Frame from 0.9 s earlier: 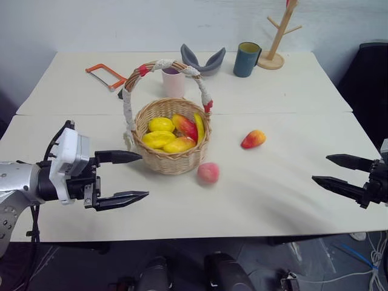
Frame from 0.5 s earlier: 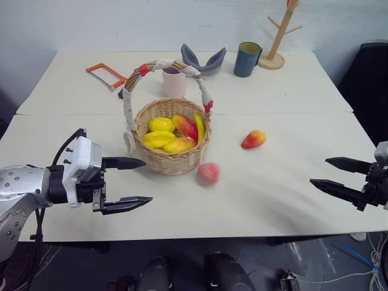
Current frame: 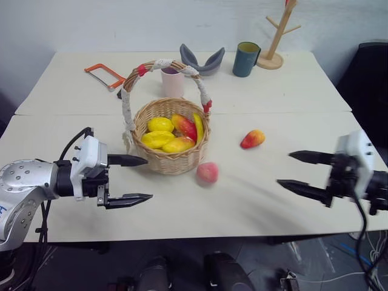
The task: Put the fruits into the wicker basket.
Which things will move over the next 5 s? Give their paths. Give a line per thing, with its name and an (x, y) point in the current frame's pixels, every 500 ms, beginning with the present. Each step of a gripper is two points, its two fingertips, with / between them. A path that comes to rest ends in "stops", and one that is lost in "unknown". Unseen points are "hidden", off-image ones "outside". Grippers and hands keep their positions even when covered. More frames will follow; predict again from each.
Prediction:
pink peach: (208, 173) (208, 173) (206, 168) (190, 119) (185, 124) (175, 124) (173, 124) (173, 124) (173, 124) (173, 124) (169, 124)
red and yellow mango: (253, 139) (253, 139) (253, 139) hidden hidden (247, 136) (247, 136) (246, 137) (189, 119) (187, 126) (185, 129)
wicker basket: (169, 124) (169, 124) (169, 124) (163, 123) (163, 123) (163, 123) (163, 123) (163, 123) (163, 123) (163, 123) (159, 123)
left gripper: (148, 162)/(153, 195) (158, 161)/(158, 198) (155, 158)/(156, 193) (139, 139)/(149, 169) (149, 135)/(157, 167) (170, 132)/(176, 167) (175, 129)/(181, 165) (166, 125)/(174, 160) (137, 125)/(149, 154) (132, 123)/(145, 151) (143, 115)/(155, 145)
right gripper: (289, 155)/(276, 181) (218, 155)/(207, 176) (210, 164)/(202, 178) (197, 116)/(189, 135) (201, 112)/(186, 136) (262, 127)/(252, 155) (251, 124)/(250, 149) (244, 129)/(247, 145) (188, 109)/(183, 128) (190, 94)/(175, 116) (203, 93)/(184, 105)

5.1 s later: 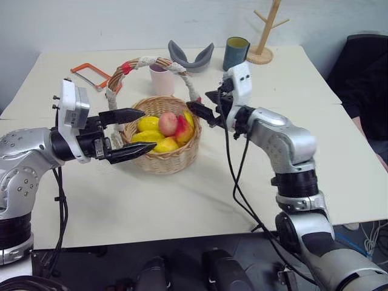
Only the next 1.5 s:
pink peach: (169, 124) (212, 113) (288, 111) (311, 129)
red and yellow mango: (184, 129) (226, 119) (298, 122) (319, 141)
wicker basket: (158, 122) (205, 107) (286, 102) (310, 119)
left gripper: (145, 113)/(157, 144) (155, 115)/(166, 145) (166, 113)/(176, 143) (175, 111)/(183, 141)
right gripper: (205, 93)/(186, 103) (243, 97)/(239, 99) (322, 105)/(317, 107) (338, 128)/(332, 129)

